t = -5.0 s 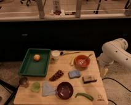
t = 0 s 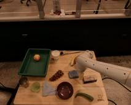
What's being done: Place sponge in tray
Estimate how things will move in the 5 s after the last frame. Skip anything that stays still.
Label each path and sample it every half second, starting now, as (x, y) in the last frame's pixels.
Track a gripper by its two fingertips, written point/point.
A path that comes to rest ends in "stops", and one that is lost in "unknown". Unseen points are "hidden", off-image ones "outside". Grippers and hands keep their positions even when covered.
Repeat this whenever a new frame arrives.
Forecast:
blue sponge: (74, 74) (74, 74) (73, 75) (72, 75) (72, 75) (71, 75) (70, 75) (70, 75) (69, 75) (68, 75) (68, 75)
robot's right gripper: (80, 80)/(75, 68) (80, 80)/(76, 68) (80, 80)/(76, 68) (79, 79)/(76, 71) (78, 75)/(77, 74) (77, 74)/(76, 73) (75, 73)/(75, 72) (74, 73)/(73, 72) (73, 73)/(72, 72) (72, 74)/(70, 71) (71, 74)/(69, 71)

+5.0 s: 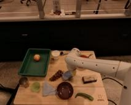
blue sponge: (68, 75) (67, 76) (67, 76) (67, 76) (67, 76) (67, 77) (66, 77) (66, 77) stops
robot's right gripper: (71, 74)/(69, 71) (72, 77)/(66, 70) (71, 76)/(66, 71) (70, 77)/(66, 72) (71, 78)/(64, 71) (71, 79)/(63, 70) (72, 81)/(63, 71) (72, 82)/(64, 72) (71, 81)/(65, 74) (69, 78)/(67, 76) (68, 77)/(68, 77)

